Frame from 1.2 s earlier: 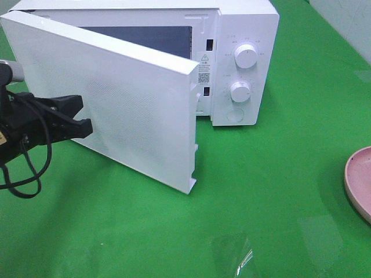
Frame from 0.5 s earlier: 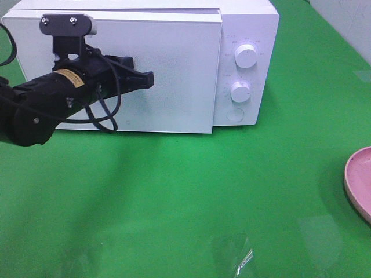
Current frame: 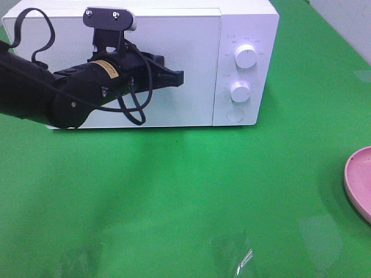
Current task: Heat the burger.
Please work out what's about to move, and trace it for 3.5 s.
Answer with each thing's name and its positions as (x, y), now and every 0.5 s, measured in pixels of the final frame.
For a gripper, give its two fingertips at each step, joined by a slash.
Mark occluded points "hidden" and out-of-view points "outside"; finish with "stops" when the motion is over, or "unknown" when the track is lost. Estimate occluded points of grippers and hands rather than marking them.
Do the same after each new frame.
black robot gripper: (163, 61)/(183, 78) (162, 76)/(180, 83) (81, 155)/(158, 173) (64, 210)/(121, 231) outside outside outside outside

